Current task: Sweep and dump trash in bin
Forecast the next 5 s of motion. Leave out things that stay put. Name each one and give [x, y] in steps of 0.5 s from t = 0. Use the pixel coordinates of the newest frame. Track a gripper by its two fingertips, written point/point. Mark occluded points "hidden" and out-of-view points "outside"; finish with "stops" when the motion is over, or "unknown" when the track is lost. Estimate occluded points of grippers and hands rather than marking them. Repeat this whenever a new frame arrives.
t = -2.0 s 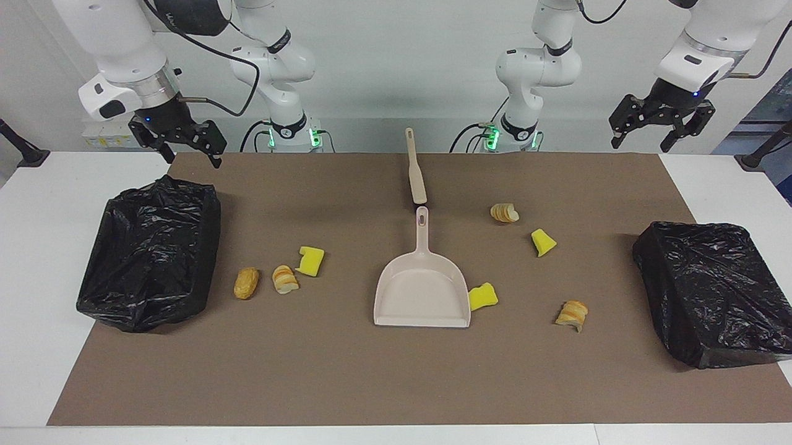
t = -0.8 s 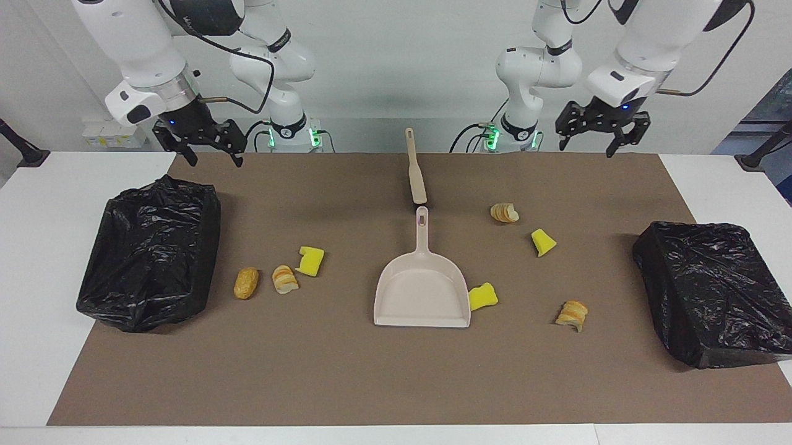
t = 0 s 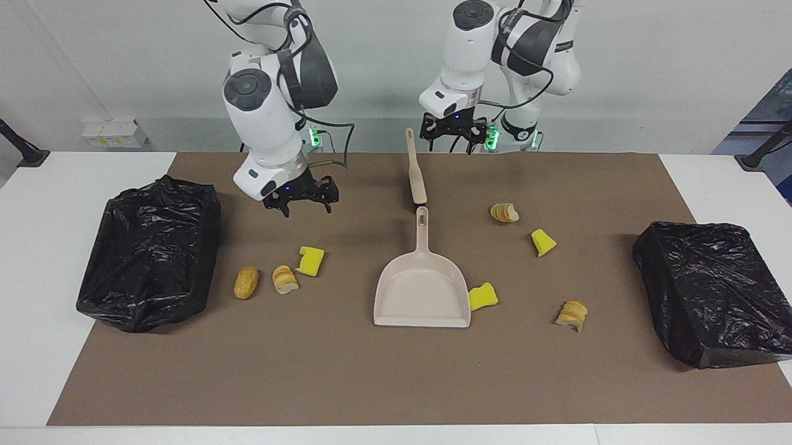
beige dustpan: [422, 283] [422, 283] [422, 283] [422, 283] [423, 283] [420, 285] [401, 283] [384, 272] [376, 258] [372, 251] [372, 248]
beige hand brush: [416, 172] [416, 172] [416, 172] hidden hidden [454, 184] [498, 200] [555, 232] [595, 289] [603, 313] [554, 268]
croissant piece: [572, 315] [572, 315] [572, 315] [572, 315] [572, 315] [572, 315] [572, 315] [572, 315] [572, 315] [572, 315] [528, 270]
robot's left gripper: [429, 150]/[464, 153] [399, 149]/[430, 149] [397, 149]/[423, 150] [405, 152]/[419, 152] [408, 151]/[418, 151] [422, 151]/[430, 151] [481, 159]/[490, 157] [562, 203]/[572, 203] [600, 270]/[611, 273] [610, 269]/[620, 274] [575, 227]/[583, 232]
robot's right gripper: [292, 215]/[330, 212] [345, 223]/[382, 222] [384, 220]/[419, 221] [399, 232]/[430, 235] [409, 231]/[428, 233] [411, 230]/[422, 230] [382, 228]/[394, 226] [328, 227]/[337, 219] [313, 237]/[318, 227] [313, 244]/[315, 233] [314, 243]/[316, 233]

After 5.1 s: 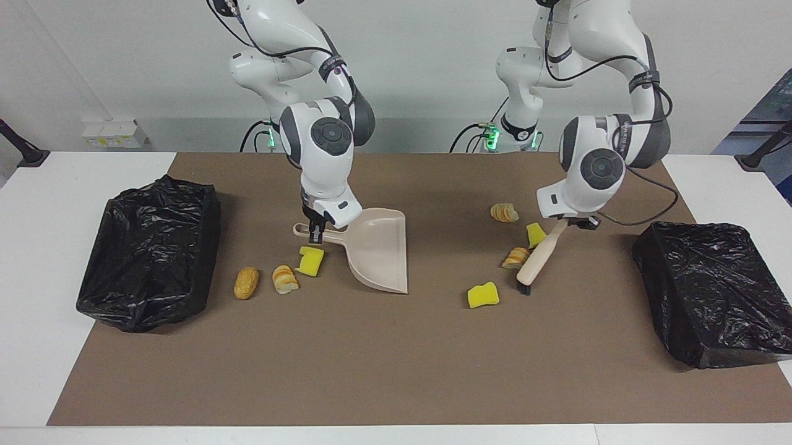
beige hand brush: [541, 256] [537, 238] [556, 216] [534, 209] [495, 213] [419, 224] [417, 224] [487, 249] [525, 274] [491, 264] [416, 226]
yellow sponge wedge: [537, 235] [526, 231] [525, 230] [520, 232] [489, 237] [409, 251] [400, 250] [421, 252] [423, 253] [412, 249] [383, 238]
yellow sponge block: [483, 295] [483, 295] [483, 295] [483, 295] [483, 296] [484, 298] [484, 298] [484, 298] [484, 298] [458, 289] [391, 268]
striped bread piece: [504, 213] [504, 213] [504, 213] [504, 213] [482, 216] [405, 228] [382, 228] [373, 232] [375, 232] [373, 234] [369, 239]
croissant piece: [516, 258] [501, 252] [499, 251] [499, 251] [492, 259] [479, 272] [479, 272] [479, 272] [479, 272] [457, 262] [400, 235]
robot's left gripper: [563, 220]/[572, 225] [535, 202]/[544, 204] [547, 173]/[557, 171] [512, 176]/[520, 173] [449, 193]/[457, 190] [394, 189]/[402, 188] [400, 179]/[409, 179] [485, 216]/[494, 216] [526, 241]/[535, 242] [474, 224]/[483, 226] [407, 187]/[415, 189]

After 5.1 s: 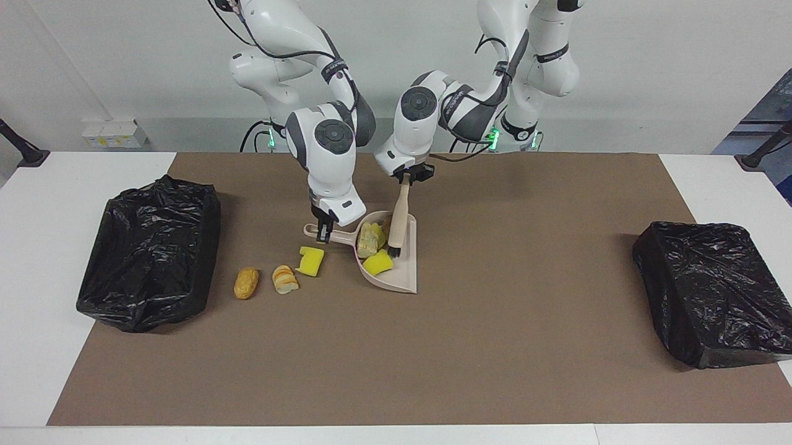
beige dustpan: [381, 248] [373, 253] [362, 240] [331, 229] [268, 227] [200, 221] [130, 219] [105, 225] [117, 222] [142, 222] [209, 243]
beige hand brush: [400, 218] [418, 203] [432, 184] [436, 172] [431, 171] stops
yellow sponge wedge: [377, 236] [373, 243] [361, 231] [331, 220] [270, 216] [205, 211] [150, 213] [159, 227] [164, 231] [163, 232] hidden
yellow sponge block: [377, 263] [380, 272] [370, 260] [337, 250] [272, 248] [204, 242] [142, 242] [153, 267] [162, 275] stops
striped bread piece: [368, 240] [360, 257] [349, 245] [317, 235] [253, 232] [184, 227] [121, 225] [149, 243] [159, 249] stops
croissant piece: [389, 230] [392, 236] [381, 223] [351, 211] [293, 208] [229, 205] [186, 216] [184, 224] [186, 224] [186, 224] hidden
robot's left gripper: [400, 183]/[409, 184] [409, 166]/[417, 166] [427, 147]/[436, 146] [426, 140]/[434, 139] [421, 144]/[428, 144] [421, 159]/[443, 159] [465, 185]/[497, 189] [548, 191]/[588, 197] [588, 165]/[634, 171] [594, 159]/[639, 166] [602, 161]/[647, 161]
robot's right gripper: [324, 244]/[326, 234] [314, 252]/[315, 242] [317, 248]/[319, 238] [268, 229]/[269, 218] [196, 225]/[200, 214] [123, 221]/[128, 210] [31, 207]/[36, 196] [16, 208]/[21, 196] outside/[2, 174] [48, 194]/[57, 184] [134, 213]/[144, 204]

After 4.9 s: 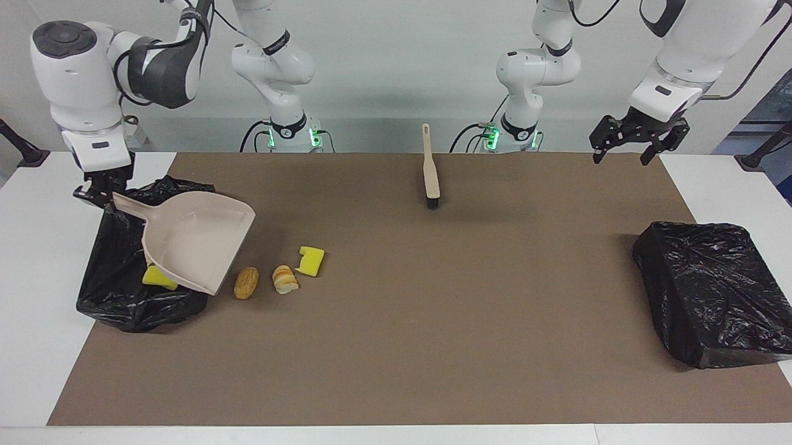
beige dustpan: [193, 237] [264, 263] [328, 277] [387, 279] [426, 277] [452, 273] stops
robot's right gripper: [112, 211]/[122, 201] [203, 222]/[214, 213] [291, 220]/[303, 216] [371, 217]/[383, 215] [418, 218]/[430, 217] [438, 221]/[450, 221] [417, 200]/[450, 200] [414, 157]/[446, 158] [416, 142]/[442, 141] [418, 146]/[431, 146] [418, 148]/[426, 148]

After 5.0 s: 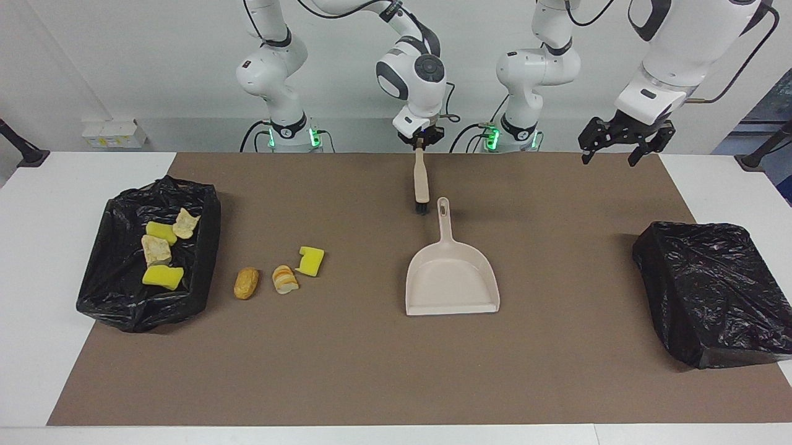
beige dustpan: [452, 273] [452, 273] [452, 273] [451, 273] [448, 273] [457, 267] [475, 249] [467, 243] [441, 249] [429, 248] [432, 246]
beige hand brush: [421, 177] [385, 191] [322, 219] [269, 247] [236, 268] [248, 270] [287, 262] [286, 264] [296, 265] [326, 260] [364, 253]
notched yellow sponge piece: [311, 261] [311, 261] [311, 261] [311, 261] [311, 261] [317, 258] [330, 252] [330, 251] [336, 249] [357, 240] [379, 230]
oval golden bread roll: [246, 283] [246, 283] [246, 283] [246, 283] [246, 283] [266, 279] [304, 269] [305, 269] [312, 269] [341, 266] [380, 260]
striped bread piece: [285, 279] [285, 279] [285, 279] [285, 279] [285, 279] [297, 279] [323, 278] [327, 277] [332, 277] [357, 278] [389, 281]
robot's left gripper: [587, 161]/[631, 163] [517, 181]/[558, 184] [434, 210]/[468, 213] [430, 219]/[461, 221] [439, 221]/[450, 222] [452, 215]/[463, 216] [504, 195]/[515, 201] [518, 204]/[526, 213] [488, 224]/[492, 233] stops
robot's right gripper: [417, 149]/[425, 149] [384, 149]/[393, 150] [325, 184]/[334, 185] [239, 209]/[250, 208] [218, 234]/[228, 234] [255, 230]/[265, 230] [289, 224]/[299, 224] [276, 227]/[286, 227] [291, 227]/[301, 228] [330, 227]/[339, 228] [375, 217]/[384, 217]

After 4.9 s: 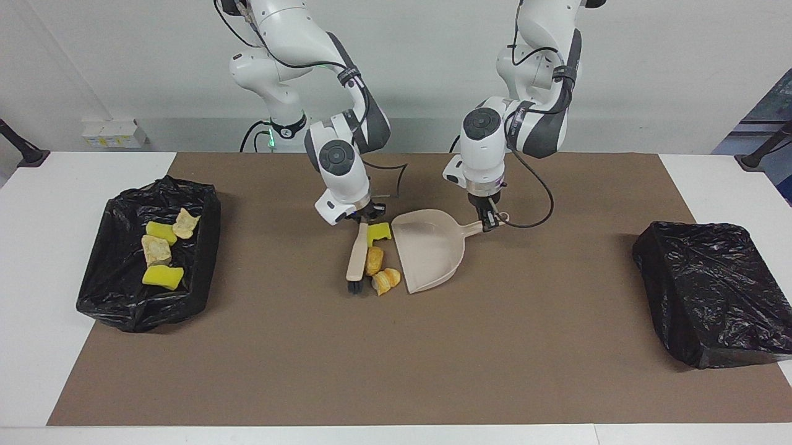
beige dustpan: [432, 246] [432, 246] [432, 246] [431, 242] [431, 235] [435, 234] [444, 237] [529, 251] [629, 248] [708, 237] [715, 235]
beige hand brush: [359, 255] [381, 244] [386, 215] [362, 194] [375, 195] [394, 192] [388, 193] [385, 176] [405, 167] [412, 171] [412, 171]
notched yellow sponge piece: [379, 232] [382, 225] [385, 221] [385, 221] [391, 221] [418, 220] [432, 223] [510, 235] [604, 231] [677, 222] [683, 220]
oval golden bread roll: [374, 261] [400, 256] [425, 251] [421, 247] [421, 239] [428, 241] [438, 245] [523, 257] [626, 253] [705, 242] [713, 240]
striped bread piece: [386, 281] [399, 282] [412, 274] [407, 269] [402, 259] [405, 258] [415, 261] [505, 279] [614, 278] [702, 270] [709, 268]
robot's left gripper: [483, 222]/[486, 231] [483, 221]/[487, 230] [483, 221]/[487, 230] [480, 220]/[483, 229] [481, 220]/[483, 230] [488, 223]/[490, 233] [506, 228]/[508, 238] [574, 233]/[579, 243] [690, 223]/[700, 233] [769, 200]/[782, 209] outside
robot's right gripper: [361, 222]/[370, 223] [407, 200]/[416, 199] [380, 177]/[389, 176] [358, 156]/[366, 156] [379, 160]/[387, 162] [391, 159]/[399, 158] [370, 158]/[378, 156] [373, 143]/[381, 142] [400, 136]/[408, 136] [405, 142]/[413, 142] [400, 140]/[421, 139]

